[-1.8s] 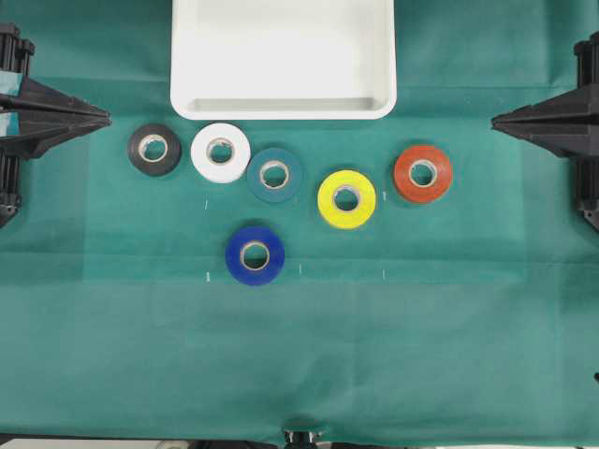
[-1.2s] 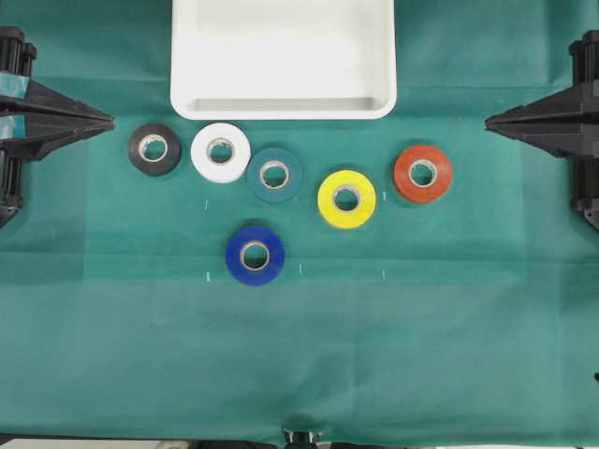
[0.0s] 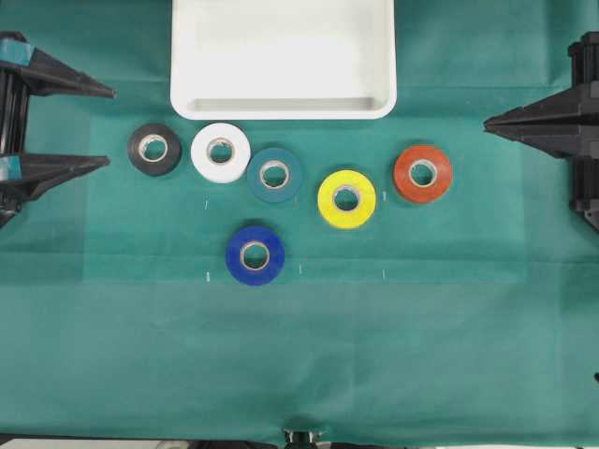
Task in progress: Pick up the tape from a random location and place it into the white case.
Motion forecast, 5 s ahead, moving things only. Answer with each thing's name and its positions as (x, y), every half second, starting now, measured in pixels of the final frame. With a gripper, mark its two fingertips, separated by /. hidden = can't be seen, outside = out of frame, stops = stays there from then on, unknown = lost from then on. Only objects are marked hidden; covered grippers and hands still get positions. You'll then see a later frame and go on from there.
robot's left gripper: (116, 88)/(107, 174) (114, 67)/(112, 152) (144, 63)/(144, 148) (210, 53)/(214, 136) (212, 57)/(217, 137) (206, 74)/(212, 150) (206, 84)/(213, 158) (206, 85)/(213, 159) (206, 95)/(214, 166) (217, 119)/(224, 184) (224, 130)/(231, 191)

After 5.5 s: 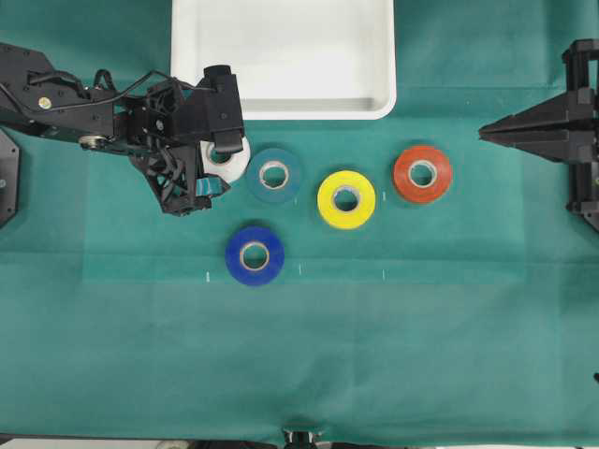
white tape roll: (221, 153) (221, 153) (220, 154) (219, 154) (217, 155) (219, 157) (219, 154) (215, 141) (206, 124) stops
robot's left gripper: (217, 138)/(225, 196) (219, 144)/(226, 200) (218, 155)/(223, 190) (217, 170)/(219, 185) (218, 170)/(220, 185) (219, 174)/(221, 189) (217, 166)/(219, 182) (215, 155)/(216, 172) (202, 135)/(203, 155) stops

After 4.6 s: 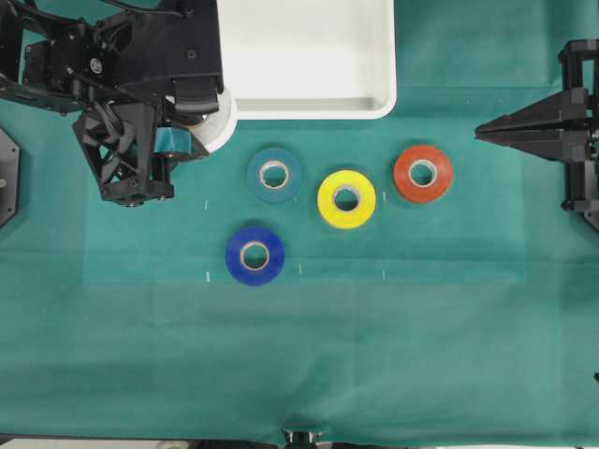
white tape roll: (203, 121) (203, 121) (195, 76) (186, 37) (179, 8) (188, 7) (253, 0) (278, 0) (278, 3) (276, 16) (277, 31)
robot's left gripper: (200, 131)/(201, 152) (199, 131)/(201, 151) (200, 115)/(202, 135) (189, 34)/(194, 53) (187, 29)/(192, 48) (198, 28)/(203, 47) (258, 13)/(263, 32) (284, 10)/(289, 29) (284, 15)/(288, 34) (280, 39)/(284, 56) (285, 51)/(289, 65)

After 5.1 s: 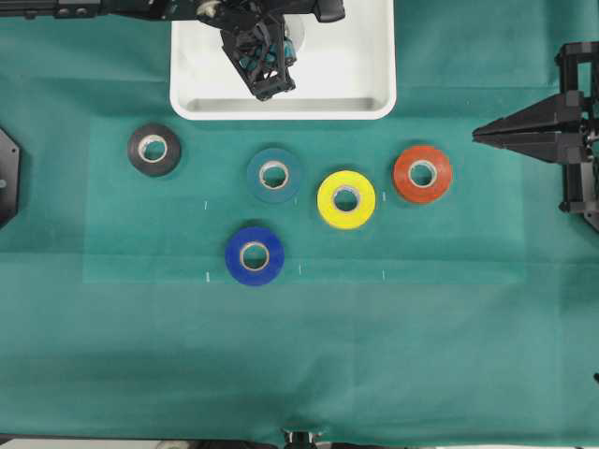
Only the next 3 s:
robot's left gripper: (284, 49)/(288, 64) (276, 50)/(280, 64) (269, 29)/(285, 85) (267, 24)/(284, 80) (265, 15)/(281, 77) (270, 4)/(284, 72) outside/(278, 63)

